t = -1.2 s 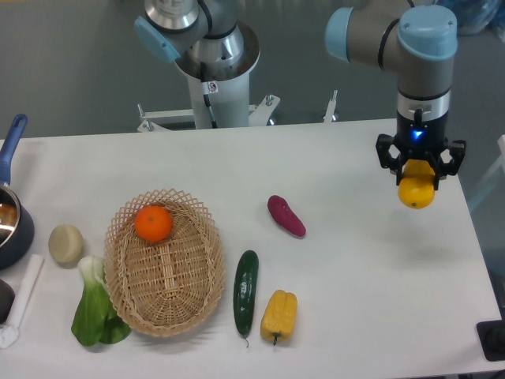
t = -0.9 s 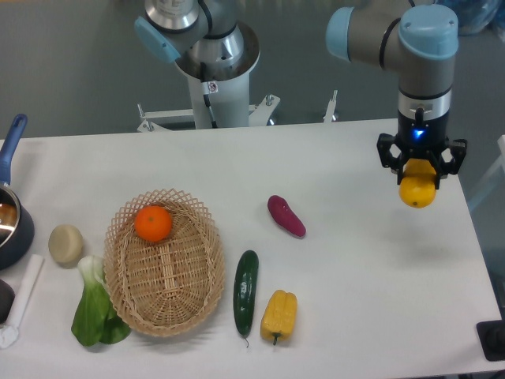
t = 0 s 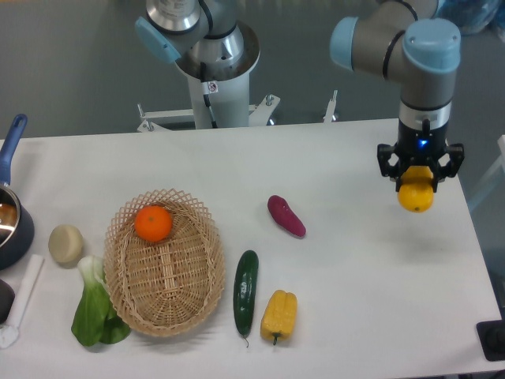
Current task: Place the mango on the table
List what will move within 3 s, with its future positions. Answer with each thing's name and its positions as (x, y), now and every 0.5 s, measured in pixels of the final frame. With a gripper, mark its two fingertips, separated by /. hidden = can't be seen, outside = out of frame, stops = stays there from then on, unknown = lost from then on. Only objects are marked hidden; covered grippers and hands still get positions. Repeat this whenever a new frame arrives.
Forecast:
yellow mango: (417, 186) (402, 214) (381, 246) (376, 251) (372, 255) (371, 257) (370, 258)
gripper: (426, 189)/(405, 189) (412, 219)/(392, 219) (389, 254)/(370, 253) (384, 259)/(363, 255) (402, 257)/(358, 250) (464, 245)/(412, 242) outside/(470, 159)

